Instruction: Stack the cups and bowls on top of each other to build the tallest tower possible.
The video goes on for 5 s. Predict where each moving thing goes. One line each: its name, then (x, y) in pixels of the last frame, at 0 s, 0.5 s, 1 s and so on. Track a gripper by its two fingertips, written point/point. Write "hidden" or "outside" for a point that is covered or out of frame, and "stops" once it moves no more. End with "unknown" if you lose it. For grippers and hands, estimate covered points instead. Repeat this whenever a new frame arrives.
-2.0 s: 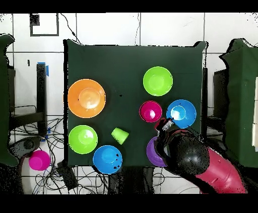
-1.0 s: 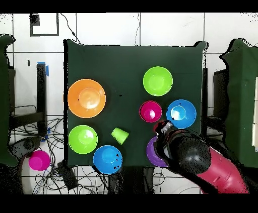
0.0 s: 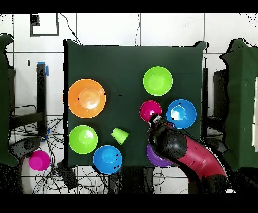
gripper: (156, 114)/(162, 120) (151, 117)/(156, 122) (147, 126)/(154, 131) (147, 134)/(153, 140) (148, 132)/(154, 138) (147, 132)/(152, 139) (144, 129)/(149, 136) (141, 129)/(145, 135) (141, 128)/(145, 135) (140, 126)/(144, 132) (139, 121)/(143, 127)

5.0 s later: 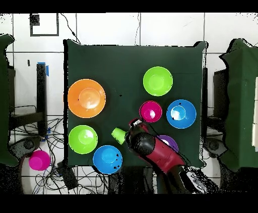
gripper: (138, 121)/(142, 127) (131, 121)/(135, 127) (128, 121)/(132, 127) (126, 124)/(130, 130) (127, 131)/(131, 138) (138, 135)/(142, 142) (152, 143)/(156, 149) (149, 146)/(153, 152) (146, 146)/(150, 152) (144, 149)/(148, 155) (142, 152)/(147, 157)

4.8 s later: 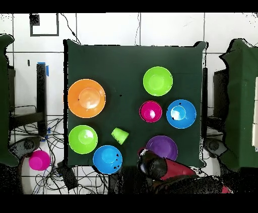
purple bowl: (162, 152) (158, 156) (159, 157) (161, 158) (165, 159) (167, 160) (167, 159) (167, 158) (167, 159) (167, 160) (168, 162)
gripper: (142, 152)/(147, 157) (141, 152)/(147, 157) (142, 150)/(147, 154) (149, 148)/(149, 148) (155, 146)/(155, 146) (155, 143)/(160, 147) (156, 141)/(161, 145) (155, 141)/(161, 145) (150, 149)/(155, 153) (154, 152)/(156, 153) (156, 153)/(158, 154)

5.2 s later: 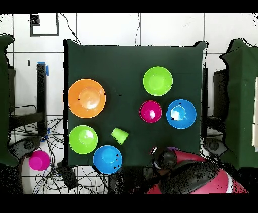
purple bowl: (168, 163) (173, 167) (182, 165) (187, 158) (188, 155) (185, 153) (183, 144) (181, 140) (174, 129) (166, 113) (167, 108)
gripper: (157, 153)/(159, 154) (164, 157)/(164, 157) (169, 156)/(169, 156) (175, 149)/(175, 149) (176, 145)/(176, 145) (173, 141)/(173, 141) (173, 131)/(173, 131) (172, 127)/(172, 127) (165, 118)/(165, 118) (155, 104)/(155, 104) (153, 96)/(153, 96)

